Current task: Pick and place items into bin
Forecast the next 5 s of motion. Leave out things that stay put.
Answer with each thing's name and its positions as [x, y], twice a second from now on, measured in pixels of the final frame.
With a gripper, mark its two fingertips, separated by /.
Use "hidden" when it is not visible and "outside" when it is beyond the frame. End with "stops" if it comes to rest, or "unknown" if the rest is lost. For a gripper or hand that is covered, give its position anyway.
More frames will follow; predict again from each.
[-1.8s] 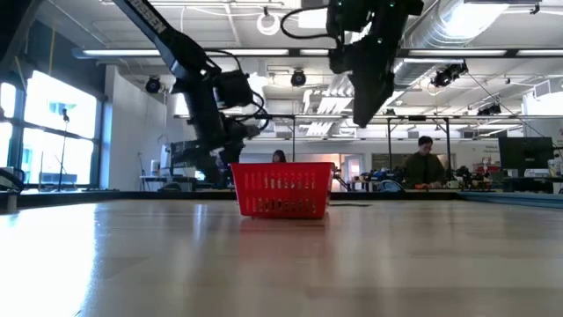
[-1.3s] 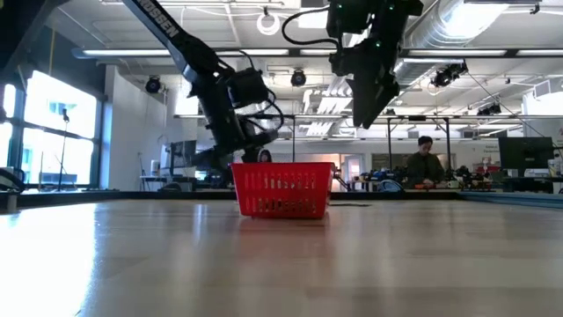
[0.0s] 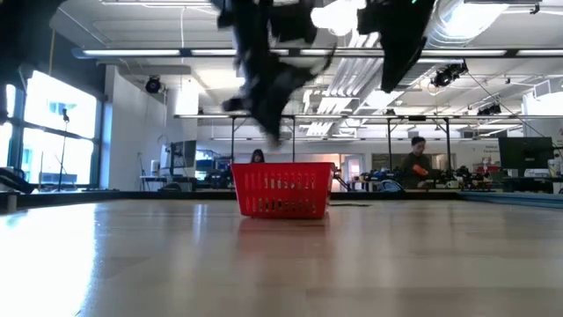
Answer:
thin dark strip: [349, 205] [349, 205] [349, 205] [349, 205] [349, 204] [344, 193] [319, 157] [297, 144] [306, 171] stops
robot's left gripper: [272, 148]/[272, 148] [291, 155]/[299, 153] [252, 104]/[266, 99] [191, 127]/[199, 125] [211, 132]/[217, 129] [211, 132]/[217, 129] [216, 130]/[222, 126] [214, 122]/[222, 115] [254, 111]/[261, 104] [275, 167]/[285, 161] [280, 187]/[296, 183]
robot's right gripper: [384, 93]/[387, 95] [419, 72]/[423, 74] [395, 103]/[394, 108] [374, 177]/[371, 177] [365, 199]/[358, 197] [378, 214]/[373, 213] [369, 163]/[369, 163] [302, 146]/[302, 148] [339, 136]/[333, 139] [365, 97]/[371, 98] [368, 98]/[377, 99]

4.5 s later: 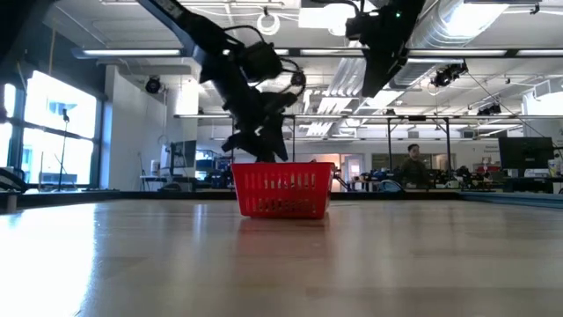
robot's left gripper: [275, 167]/[285, 161] [280, 187]/[296, 183] [274, 202]/[290, 199] [276, 202]/[282, 201] [257, 203]/[257, 203] [273, 135]/[273, 135] [281, 160]/[285, 158] [246, 133]/[258, 131] [249, 182]/[261, 180] [254, 207]/[264, 210] [261, 201]/[261, 201]
robot's right gripper: [365, 97]/[371, 98] [368, 98]/[377, 99] [366, 98]/[375, 98] [365, 97]/[374, 98] [365, 98]/[374, 98] [371, 100]/[379, 100] [379, 100]/[381, 102] [379, 100]/[380, 103] [369, 101]/[375, 106] [363, 100]/[373, 106] [363, 100]/[373, 106]

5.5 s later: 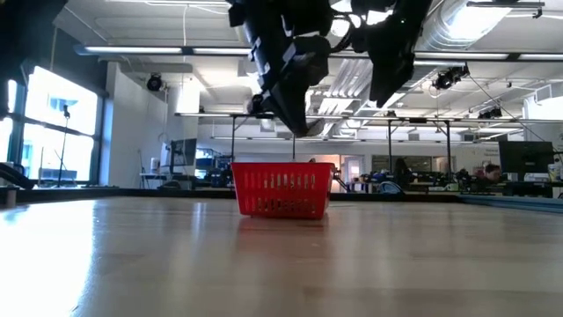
flat tan piece: [343, 206] [343, 206] [343, 206] [343, 206] [343, 206] [344, 206] [337, 184] [302, 106] hidden hidden hidden
robot's left gripper: [298, 136]/[299, 135] [258, 171]/[267, 169] [231, 94]/[238, 89] [200, 71]/[209, 64] [198, 76]/[207, 69] [204, 73]/[214, 65] [204, 73]/[213, 65] [198, 82]/[209, 74] [199, 71]/[211, 59] [280, 20]/outside [196, 10]/outside
robot's right gripper: [371, 99]/[377, 105] [373, 97]/[374, 105] [356, 166]/[348, 163] [337, 193]/[328, 188] [352, 207]/[350, 204] [361, 218]/[359, 215] [360, 195]/[360, 195] [307, 132]/[308, 137] [324, 79]/[323, 99] outside outside

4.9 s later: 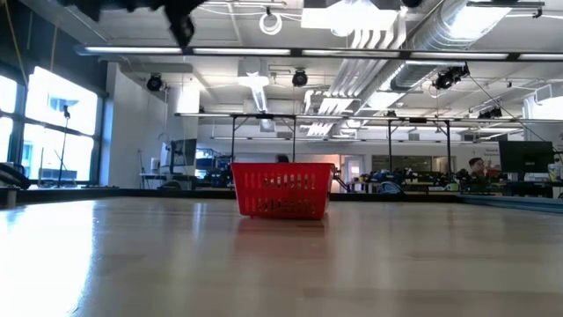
robot's left gripper: outside [155, 14]/outside [125, 124]/[117, 102] [115, 115]/[106, 93] [104, 105]/[89, 81] [108, 95]/[93, 70] [142, 81]/[131, 58] [142, 82]/[132, 59] [148, 84]/[136, 77] stops
robot's right gripper: outside outside [467, 26]/[440, 63] [458, 51]/[437, 85] [466, 49]/[442, 85] [469, 33]/[443, 70] [464, 29]/[440, 66] [464, 29]/[440, 66] [471, 23]/[443, 61] [469, 50]/[443, 81] [452, 71]/[432, 79]

